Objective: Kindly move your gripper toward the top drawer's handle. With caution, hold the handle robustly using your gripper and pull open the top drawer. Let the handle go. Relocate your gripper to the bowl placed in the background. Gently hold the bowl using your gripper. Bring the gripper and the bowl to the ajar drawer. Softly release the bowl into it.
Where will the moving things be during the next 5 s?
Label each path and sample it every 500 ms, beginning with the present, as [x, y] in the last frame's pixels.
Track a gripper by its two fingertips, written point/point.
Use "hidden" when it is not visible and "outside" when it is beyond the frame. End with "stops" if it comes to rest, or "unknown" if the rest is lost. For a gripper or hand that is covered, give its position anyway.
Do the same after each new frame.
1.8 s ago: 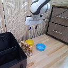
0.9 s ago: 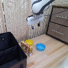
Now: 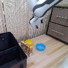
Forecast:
gripper: [42, 23]/[38, 27] [42, 21]/[38, 26] [43, 20]/[40, 26] [44, 20]/[42, 26] [49, 17]/[48, 23] [57, 14]/[55, 21] [63, 12]/[61, 19] [66, 14]/[64, 20] [65, 15]/[63, 21] [65, 17]/[64, 19] [64, 17]/[63, 18]

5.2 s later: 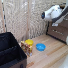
brown fabric drawer with silver handle: [60, 17] [59, 17] [58, 19] [57, 19] [57, 20] stops
gripper: [62, 18]/[62, 19] [61, 18]/[60, 19] [56, 20]/[56, 21] [54, 21]/[54, 23] [52, 21]/[50, 26] [47, 22]/[46, 29] [44, 25]/[42, 31] [43, 28]/[40, 33] [41, 31]/[37, 35] [38, 33]/[34, 36] [37, 33]/[33, 36]

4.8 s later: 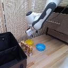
yellow bowl: [29, 43] [29, 43] [29, 43] [28, 42] [27, 42] [26, 40] [28, 35] [30, 28] [33, 20] [37, 12] [42, 5]
gripper: [37, 33]/[33, 36] [37, 34]/[32, 37] [35, 39]/[30, 41] [33, 41]/[28, 42] [32, 42]/[30, 42] [30, 40]/[30, 40] [31, 34]/[31, 34] [34, 28]/[34, 28] [37, 20]/[37, 20] [41, 11]/[41, 12] [47, 3]/[47, 3]

